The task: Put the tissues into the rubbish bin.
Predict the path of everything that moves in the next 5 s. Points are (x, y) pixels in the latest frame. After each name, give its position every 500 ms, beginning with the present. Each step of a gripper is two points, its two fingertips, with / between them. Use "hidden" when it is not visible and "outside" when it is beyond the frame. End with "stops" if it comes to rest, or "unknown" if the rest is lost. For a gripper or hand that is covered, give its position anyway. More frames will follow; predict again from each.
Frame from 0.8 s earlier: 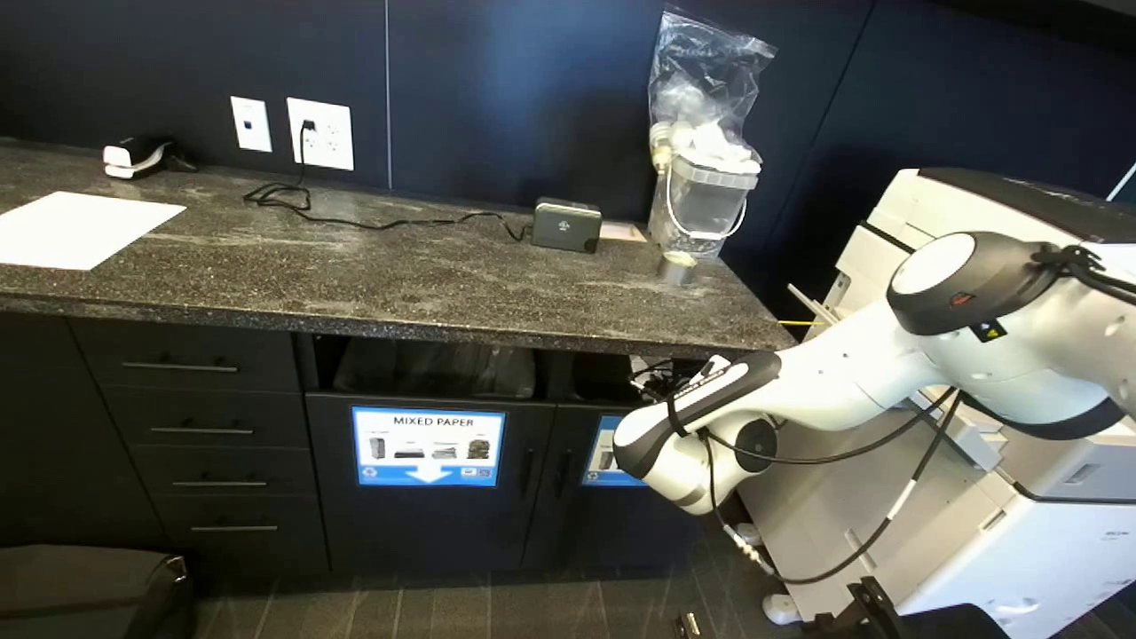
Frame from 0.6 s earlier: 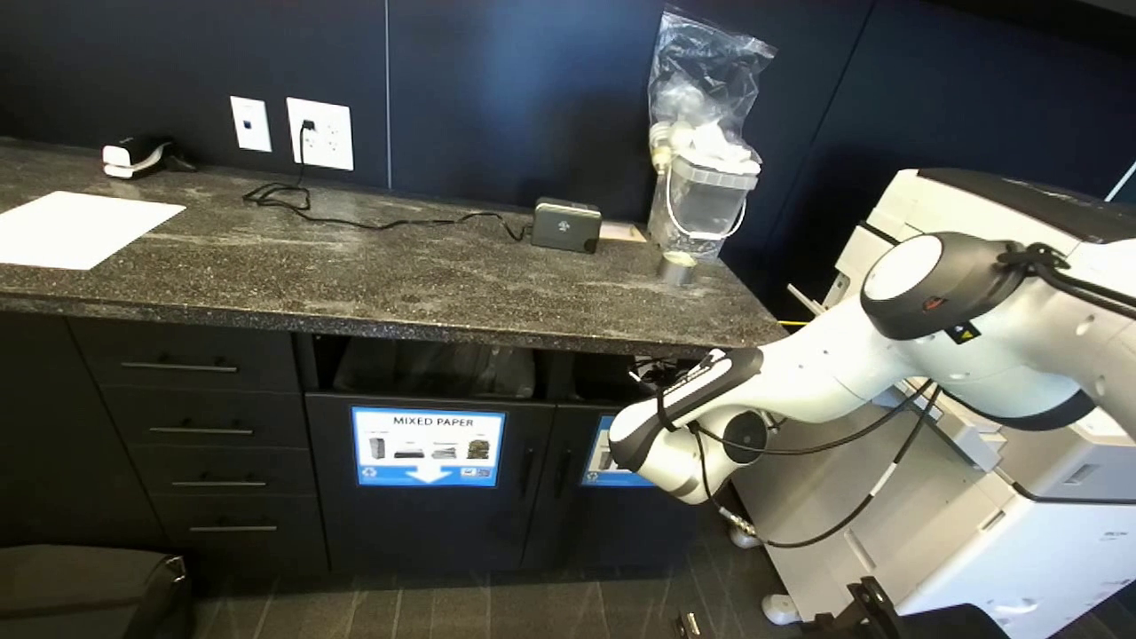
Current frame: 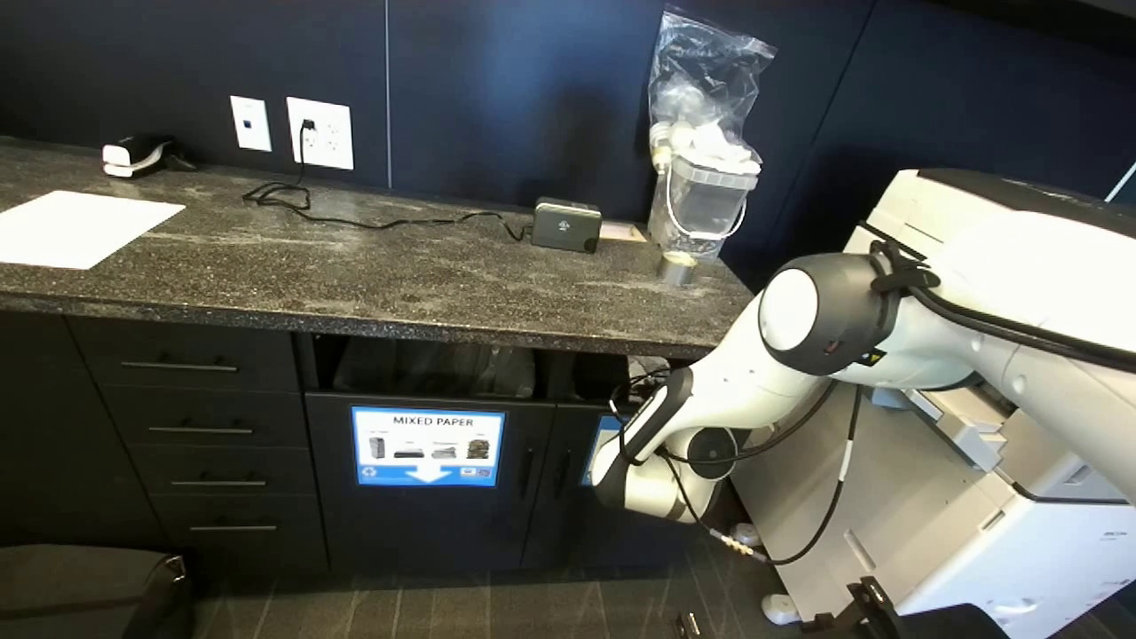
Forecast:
white crumpled tissues: (648, 375) (636, 376) (619, 385) hidden hidden hidden hidden hidden hidden hidden hidden
gripper: (651, 383)/(645, 383) (651, 384)/(622, 383) (648, 369)/(607, 367) (645, 381)/(604, 382) (646, 373)/(606, 375) (664, 368)/(623, 373) (697, 372)/(657, 383) (734, 334)/(694, 353) (769, 265)/(720, 283) (834, 224)/(766, 244) (869, 235)/(789, 249)

